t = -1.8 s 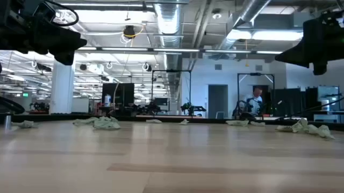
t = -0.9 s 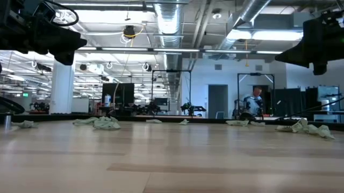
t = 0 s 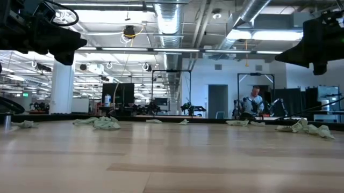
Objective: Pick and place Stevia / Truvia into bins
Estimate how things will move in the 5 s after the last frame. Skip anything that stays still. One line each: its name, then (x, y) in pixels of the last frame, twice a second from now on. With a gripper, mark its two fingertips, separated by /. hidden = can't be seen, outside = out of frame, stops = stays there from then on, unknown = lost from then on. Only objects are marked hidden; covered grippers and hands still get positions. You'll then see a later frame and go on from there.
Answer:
robot's left gripper: (85, 41)/(79, 36) (85, 41)/(79, 36) (85, 41)/(79, 36) (85, 41)/(79, 36) (86, 13)/(81, 7) (89, 20)/(86, 15) (86, 9)/(83, 2) (86, 8)/(82, 2) (88, 16)/(84, 9) (91, 12)/(86, 4) (85, 5)/outside
robot's right gripper: (276, 58)/(276, 58) (276, 58)/(276, 58) (276, 58)/(276, 58) (276, 58)/(276, 58) (276, 46)/(276, 46) (274, 39)/(274, 39) outside outside outside (211, 22)/(211, 22) (217, 28)/(217, 28)

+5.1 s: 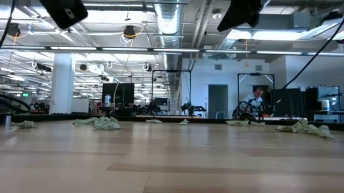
clear plastic tub: hidden hidden hidden hidden hidden hidden hidden (107, 34) (166, 64) (175, 95) (174, 110)
robot's left gripper: (66, 2)/outside outside outside outside outside outside outside (140, 44)/(139, 44) (179, 69)/(179, 69) (177, 106)/(177, 106) (175, 113)/(175, 113)
robot's right gripper: (219, 31)/(219, 31) (220, 32)/(220, 32) (220, 32)/(220, 32) (221, 33)/(221, 33) (221, 33)/(221, 33) (222, 33)/(222, 33) (222, 34)/(222, 34) (225, 37)/(225, 37) (240, 52)/(240, 52) (245, 57)/(245, 57) (245, 57)/(245, 57)

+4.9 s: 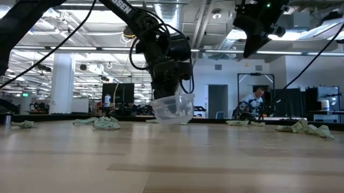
clear plastic tub: (173, 109) (176, 115) stops
green sweetener packet: (286, 129) (286, 129) (286, 129) (286, 129) (286, 129) (286, 129) (286, 129) (285, 127) (262, 107) (201, 60) (181, 78)
robot's left gripper: (175, 113)/(175, 113) (172, 110)/(173, 108) (152, 74)/(151, 70) (127, 57)/(125, 53) (113, 53)/(109, 48) (109, 54)/(105, 49) (109, 55)/(105, 49) (109, 55)/(105, 50) (111, 57)/(108, 53) stops
robot's right gripper: (245, 57)/(245, 57) (246, 58)/(246, 58) (268, 66)/(268, 66) (277, 82)/(277, 82) (277, 86)/(277, 86) (290, 113)/(294, 112) (287, 128)/(292, 125) (290, 129)/(291, 128) (259, 102)/(259, 102) (188, 46)/(188, 46) (181, 82)/(181, 82)

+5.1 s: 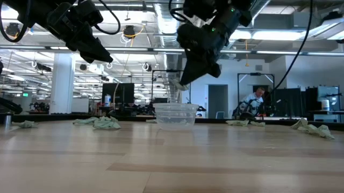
green sweetener packet: (180, 85) (174, 123) stops
green sweetener packet: (308, 129) (308, 129) (308, 129) (308, 129) (308, 129) (308, 129) (308, 130) (303, 128) (226, 72) (185, 77) (178, 105)
green sweetener packet: (324, 130) (324, 130) (324, 130) (324, 130) (324, 130) (330, 130) (340, 131) stops
robot's left gripper: (112, 59)/(109, 55) (112, 59)/(109, 55) (111, 61)/(108, 57) (111, 61)/(109, 57) (111, 61)/(109, 57) (111, 61)/(109, 57) (111, 61)/(109, 57) (111, 61)/(109, 57) (112, 60)/(109, 57) (113, 64)/(110, 61) (113, 70)/(110, 67)
robot's right gripper: (181, 85)/(181, 85) (198, 87)/(201, 89) (287, 79)/(290, 79) (306, 101)/(312, 102) (311, 120)/(318, 121) (306, 124)/(314, 125) (321, 138)/(329, 138) (314, 133)/(315, 133) (223, 73)/(223, 74) (185, 82)/(185, 82) (189, 88)/(192, 91)

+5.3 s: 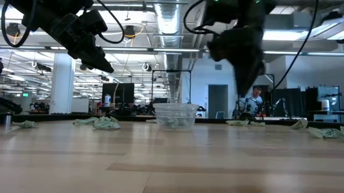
green sweetener packet: (325, 133) (325, 133) (325, 133) (324, 132) (307, 124) (239, 90) (189, 81) (178, 114) (175, 121) stops
green sweetener packet: (342, 131) (342, 131) (342, 131) (342, 132) (323, 123) (241, 107) (182, 122) stops
robot's left gripper: (113, 70)/(110, 67) (113, 70)/(110, 67) (113, 70)/(110, 67) (113, 70)/(110, 67) (113, 70)/(110, 67) (113, 70)/(110, 67) (113, 70)/(110, 67) (115, 68)/(112, 65) (121, 66)/(121, 64) (131, 48)/(131, 46) (133, 56)/(133, 55)
robot's right gripper: (245, 94)/(247, 96) (325, 102)/(323, 102) (330, 129)/(328, 128) (329, 136)/(327, 135) (318, 133)/(318, 133) (200, 68)/(200, 69) (182, 76)/(183, 77) (171, 92)/(173, 94) (184, 76)/(190, 75) (175, 69)/(180, 68) (172, 53)/(177, 52)

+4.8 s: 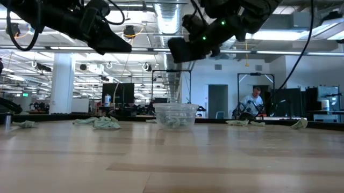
green sweetener packet: (107, 125) (107, 125) (107, 125) (110, 126) (113, 127) (125, 114) (161, 55) (177, 98) (177, 119) stops
robot's left gripper: (132, 50)/(131, 47) (135, 70)/(136, 68) (119, 92)/(116, 90) (104, 124)/(102, 124) (109, 128)/(108, 128) (124, 112)/(124, 112) (159, 55)/(159, 55) (176, 96)/(176, 96) (175, 97)/(175, 97) stops
robot's right gripper: (174, 61)/(180, 60) (175, 71)/(180, 69) (183, 73)/(187, 72) (182, 66)/(186, 65) (182, 67)/(186, 67) (185, 71)/(189, 70) (204, 76)/(209, 75) (211, 79)/(216, 78) (246, 84)/(252, 83) (277, 96)/(286, 94) (291, 115)/(307, 112)

